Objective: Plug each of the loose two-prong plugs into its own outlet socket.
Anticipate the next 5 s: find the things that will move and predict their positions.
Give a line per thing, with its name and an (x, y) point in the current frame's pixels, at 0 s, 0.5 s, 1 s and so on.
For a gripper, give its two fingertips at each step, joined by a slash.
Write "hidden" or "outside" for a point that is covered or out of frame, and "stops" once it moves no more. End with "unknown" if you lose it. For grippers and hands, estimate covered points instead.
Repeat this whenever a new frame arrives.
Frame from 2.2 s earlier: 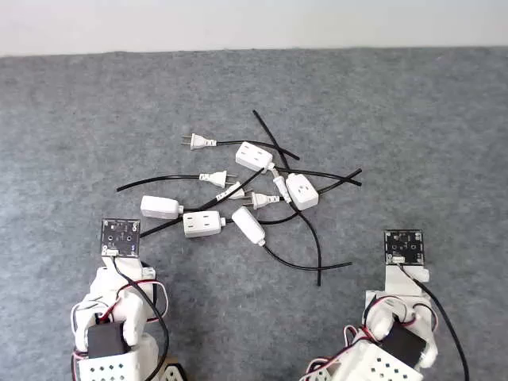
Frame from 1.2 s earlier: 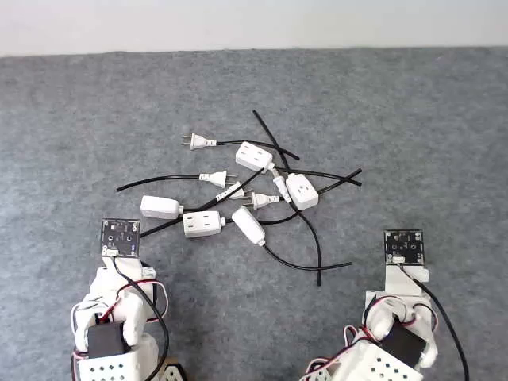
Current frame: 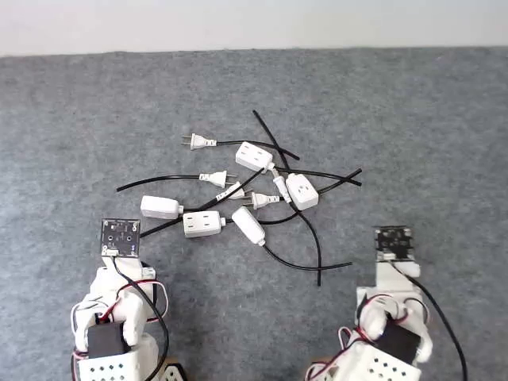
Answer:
white outlet socket with visible slots: (202, 224) (202, 224) (202, 224) (202, 224) (202, 224) (202, 224) (203, 224) (205, 225) (211, 233) (217, 241) (233, 259)
white socket block: (248, 225) (248, 225) (248, 226) (248, 226) (248, 226) (248, 226) (248, 226) (248, 230) (248, 250) (248, 271) (248, 271)
left gripper: (135, 268)/(144, 266) (132, 260)/(142, 258) (126, 247)/(136, 246) (122, 233)/(133, 233) (152, 231)/(164, 235) (180, 228)/(193, 241) (188, 218)/(197, 239) (193, 212)/(198, 237) (201, 220)/(210, 244) (210, 228)/(223, 250) (224, 248)/(237, 275)
right gripper: (362, 297)/(371, 297) (342, 286)/(352, 284) (338, 266)/(347, 264) (341, 250)/(351, 247) (344, 256)/(357, 254) (345, 263)/(360, 262) (342, 254)/(357, 252) (337, 242)/(351, 239) (334, 240)/(349, 237) stops

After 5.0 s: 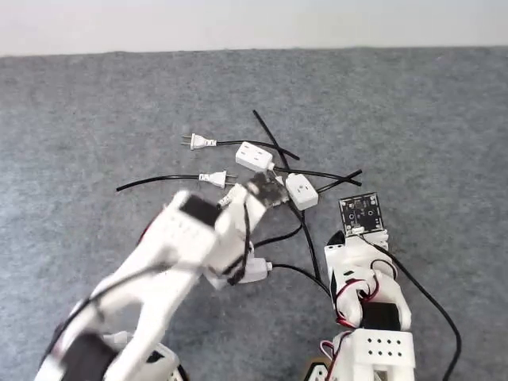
white outlet socket with visible slots: (233, 259) (206, 237) (197, 229) (198, 231) (197, 228) (193, 221) hidden hidden (201, 235) (207, 254) (210, 256)
left gripper: (224, 248)/(237, 275) (196, 229)/(217, 245) (185, 223)/(209, 235) (187, 225)/(213, 239) (188, 222)/(217, 237) (185, 218)/(216, 232) (189, 223)/(221, 241) (188, 227)/(217, 237) (190, 231)/(218, 240) (195, 247)/(221, 254) (196, 252)/(225, 254)
right gripper: (331, 239)/(346, 236) (331, 239)/(346, 236) (331, 240)/(346, 237) (329, 240)/(344, 237) (327, 240)/(342, 237) (327, 240)/(342, 237) (327, 239)/(342, 236) (325, 241)/(340, 237) (323, 242)/(338, 238) stops

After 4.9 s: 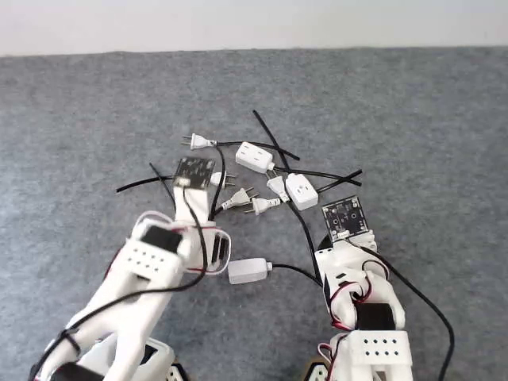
left gripper: (195, 252)/(224, 255) (197, 253)/(231, 253) (195, 251)/(234, 247) (179, 238)/(215, 232) (163, 233)/(195, 224) (146, 218)/(173, 203) stops
right gripper: (321, 244)/(337, 239) (321, 244)/(337, 239) (322, 244)/(337, 239) (328, 238)/(344, 234) (339, 217)/(358, 215) (297, 221)/(320, 218) (280, 228)/(302, 224) (289, 242)/(310, 237) (298, 256)/(318, 250) (304, 264)/(321, 258) (307, 265)/(317, 261)

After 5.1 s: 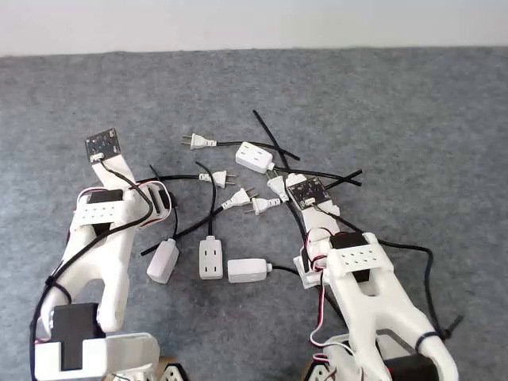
white two-prong plug: (278, 187) (279, 185) (318, 222) (325, 221) (321, 214) stops
right gripper: (307, 265)/(317, 261) (327, 237)/(336, 233) (365, 230)/(374, 225) (357, 197)/(366, 192) (334, 180)/(345, 173) (318, 187)/(334, 179) (312, 200)/(332, 193) (309, 207)/(330, 201) (309, 207)/(328, 200) stops

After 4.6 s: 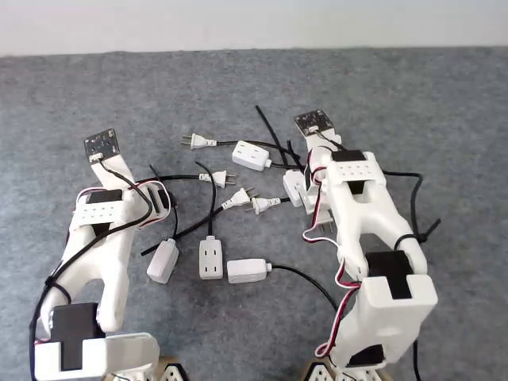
left gripper: (146, 216)/(174, 201) (146, 216)/(174, 201) (146, 216)/(174, 201) (143, 215)/(169, 203) (141, 216)/(164, 212) (147, 222)/(171, 223) (153, 228)/(177, 234) (156, 231)/(179, 239) (160, 238)/(184, 250) (142, 230)/(166, 232) (126, 220)/(149, 212)
right gripper: (309, 207)/(327, 199) (309, 209)/(325, 202) (310, 208)/(323, 201) (291, 209)/(303, 202) (256, 220)/(267, 210) (242, 229)/(252, 219) (228, 239)/(238, 228) (231, 238)/(240, 226) (228, 234)/(238, 223) (230, 234)/(242, 227) (228, 239)/(241, 233)

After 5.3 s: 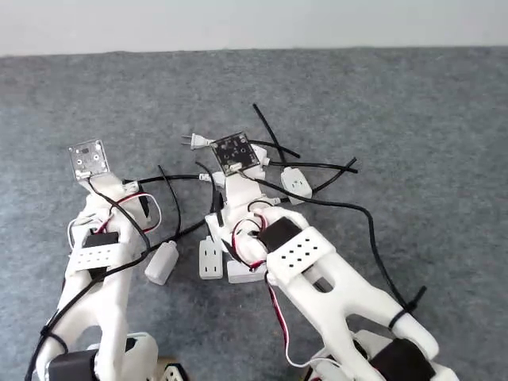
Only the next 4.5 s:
white outlet socket with visible slots: (210, 258) (210, 258) (211, 259) (212, 265) (216, 273) (220, 277) (221, 281) stops
white socket block: (248, 271) (248, 271) (248, 271) (248, 271) (250, 270) (253, 269) (254, 269) (254, 269) (258, 268) (263, 266)
white two-prong plug: hidden hidden hidden hidden hidden (278, 227) (292, 223) (295, 224) (298, 224) (300, 224)
left gripper: (124, 217)/(146, 206) (124, 217)/(146, 206) (124, 217)/(146, 206) (124, 217)/(146, 206) (130, 224)/(153, 216) (139, 235)/(165, 232) (185, 257)/(213, 257) (198, 271)/(226, 271) (206, 274)/(235, 276) (209, 269)/(240, 274)
right gripper: (221, 244)/(234, 239) (211, 248)/(225, 243) (211, 255)/(225, 249) (210, 254)/(223, 248) (230, 243)/(244, 238) (265, 226)/(279, 223) (286, 218)/(300, 216) (289, 219)/(303, 218) (291, 219)/(306, 217) (294, 218)/(308, 217)

